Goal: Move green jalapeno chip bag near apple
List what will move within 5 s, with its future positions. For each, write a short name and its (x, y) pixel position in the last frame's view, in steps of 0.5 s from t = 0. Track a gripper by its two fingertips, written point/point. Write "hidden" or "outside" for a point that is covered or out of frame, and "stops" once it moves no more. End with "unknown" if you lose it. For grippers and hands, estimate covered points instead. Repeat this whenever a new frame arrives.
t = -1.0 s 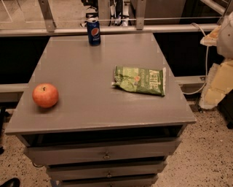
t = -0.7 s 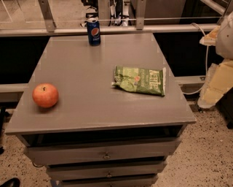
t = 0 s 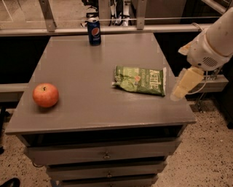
green jalapeno chip bag: (140, 80) (140, 80) (140, 80) (138, 77) (135, 73) (126, 73) (111, 79) (95, 84) (85, 87) (81, 89) (80, 91)
red apple: (46, 95) (46, 95) (46, 95) (46, 95) (46, 95) (46, 95) (46, 95) (46, 95) (46, 95) (43, 96) (41, 97)
robot gripper: (173, 99)/(179, 51) (161, 99)/(168, 58) (152, 97)/(161, 66) (150, 88)/(157, 70) (148, 78)/(153, 69) (140, 73)/(144, 67) (124, 78)/(128, 72) (108, 83)/(113, 77) (99, 85)/(103, 79) (95, 88)/(99, 82) (93, 93)/(103, 80)

